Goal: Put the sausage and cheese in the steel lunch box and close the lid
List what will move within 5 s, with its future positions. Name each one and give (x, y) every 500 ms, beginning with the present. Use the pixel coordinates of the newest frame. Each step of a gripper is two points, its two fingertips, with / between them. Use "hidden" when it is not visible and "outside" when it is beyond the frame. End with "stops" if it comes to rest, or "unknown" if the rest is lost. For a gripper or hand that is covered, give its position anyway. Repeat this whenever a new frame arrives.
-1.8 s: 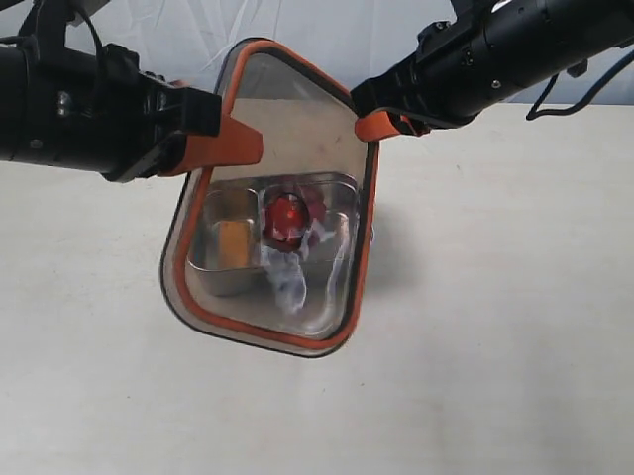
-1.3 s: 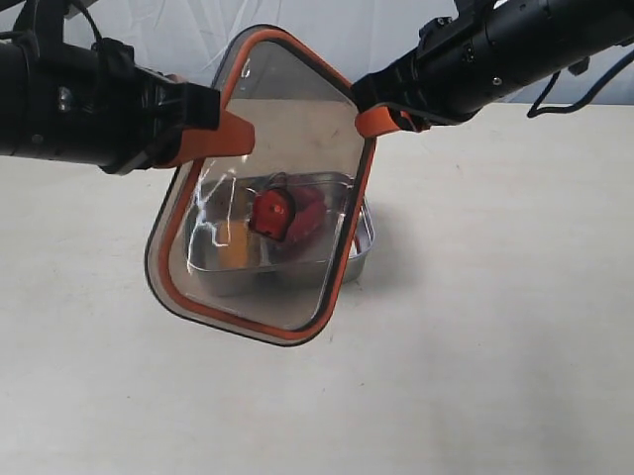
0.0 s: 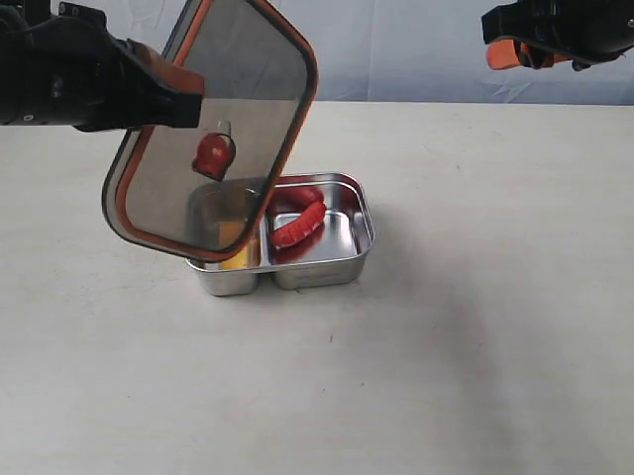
tinted lid with orange seal and valve: (211, 124) (175, 116) (226, 154) (257, 180) (282, 201) (280, 204) (278, 210) (273, 216) (268, 221) (266, 226) (266, 229)
robot's left gripper: (190, 82)/(204, 87) (175, 87)/(187, 98) (242, 133)/(247, 148) (283, 185)/(284, 200) (295, 202)/(297, 217) (296, 213)/(299, 232) (294, 220)/(298, 240) (285, 231)/(290, 256) (272, 245)/(278, 282) (272, 241)/(283, 288) (270, 244)/(283, 295)
robot's right gripper: (488, 59)/(530, 56) (492, 71)/(533, 66) (494, 82)/(536, 76) (498, 88)/(540, 82) (498, 88)/(540, 82) (498, 91)/(540, 84) (499, 96)/(540, 89) (499, 103)/(540, 96) (499, 104)/(540, 97) stops

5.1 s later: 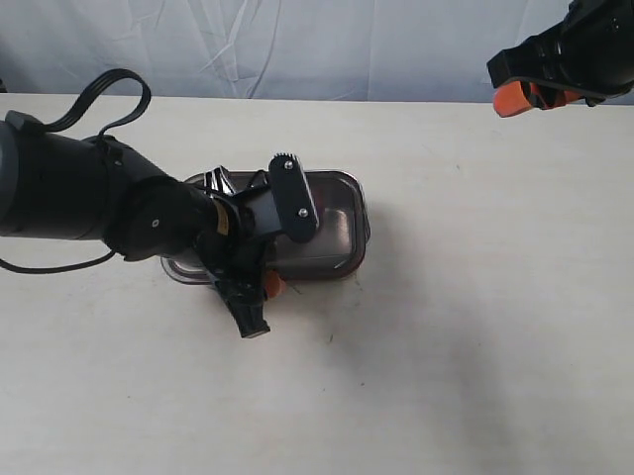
tinted lid with orange seal and valve: (266, 229) (267, 225) (267, 222) (267, 219) (268, 217) stops
robot's left gripper: (270, 244)/(283, 294) (273, 228)/(287, 279) (273, 220)/(287, 271) (271, 223)/(284, 274) (274, 220)/(286, 271) (259, 206)/(272, 260) (201, 212)/(203, 215) (148, 212)/(149, 212) (148, 241)/(149, 241) (159, 242)/(160, 242) (165, 240)/(166, 240)
robot's right gripper: (497, 107)/(538, 101) (497, 108)/(538, 102) (496, 108)/(537, 102) (496, 114)/(537, 107) (497, 115)/(537, 109) stops

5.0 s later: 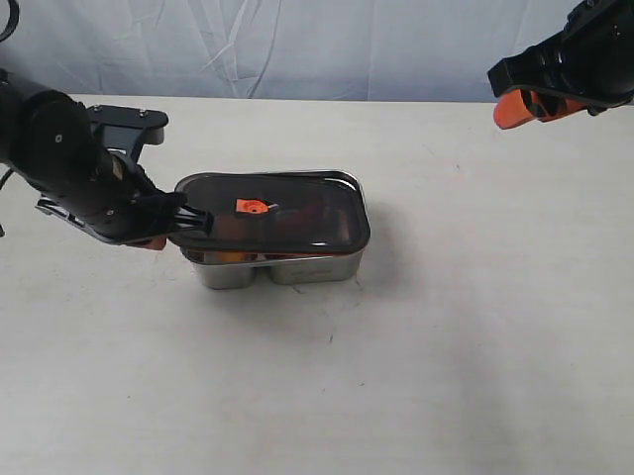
robot's left gripper: (165, 242)/(166, 242) (166, 230)/(167, 230) (167, 240)/(168, 240) (151, 243)/(152, 243) (169, 227)/(170, 227) (174, 223)/(174, 223) (182, 226)/(183, 226) (161, 203)/(162, 203) (191, 172)/(192, 172) (206, 191)/(207, 191) (210, 190)/(210, 190)
robot's right gripper: (497, 120)/(538, 114) (497, 120)/(538, 114) (497, 119)/(538, 113) (497, 119)/(538, 113) (499, 119)/(540, 113) (500, 115)/(541, 108) (498, 119)/(539, 112) (498, 118)/(538, 111) (435, 112)/(435, 112) (364, 182)/(364, 182) (361, 212)/(361, 212)

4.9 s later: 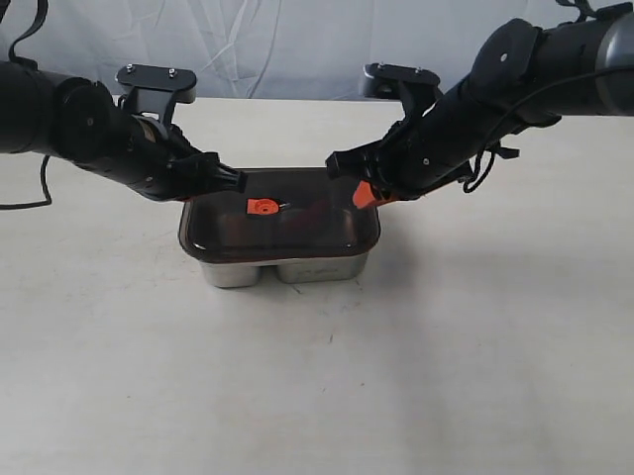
robot's left gripper: (210, 189)/(210, 189) (217, 192)/(217, 192) (217, 190)/(218, 190) (211, 155)/(212, 155) (153, 170)/(153, 170) (190, 197)/(190, 197) (223, 187)/(223, 187) (226, 197)/(226, 197) (228, 198)/(229, 198) (237, 202)/(237, 202) (238, 210)/(239, 210)
robot's right gripper: (361, 201)/(361, 201) (358, 215)/(358, 215) (356, 217)/(357, 217) (364, 210)/(364, 210) (364, 210)/(364, 210) (364, 210)/(365, 210) (367, 209)/(367, 209) (367, 209)/(367, 209) (366, 219)/(366, 219) stops

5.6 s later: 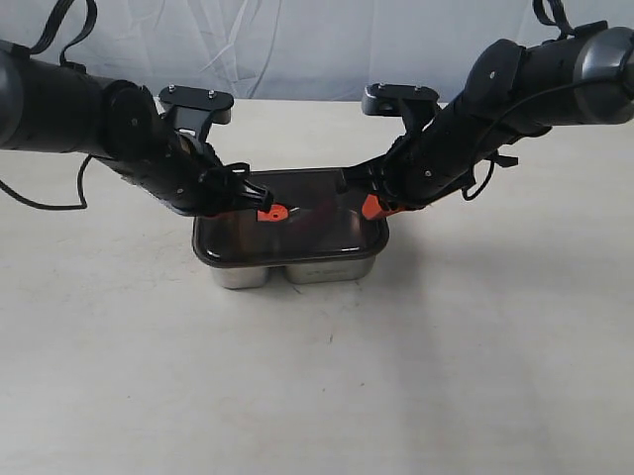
robot's left gripper: (234, 226)/(235, 226) (161, 93)/(161, 93) (55, 112)/(56, 112) (51, 110)/(52, 110) (51, 111)/(52, 111) (51, 112)/(52, 112) (51, 112)/(52, 112) (22, 216)/(22, 216) outside outside outside
robot's right gripper: (366, 220)/(366, 220) (460, 91)/(461, 91) (560, 153)/(561, 153) outside outside outside stops

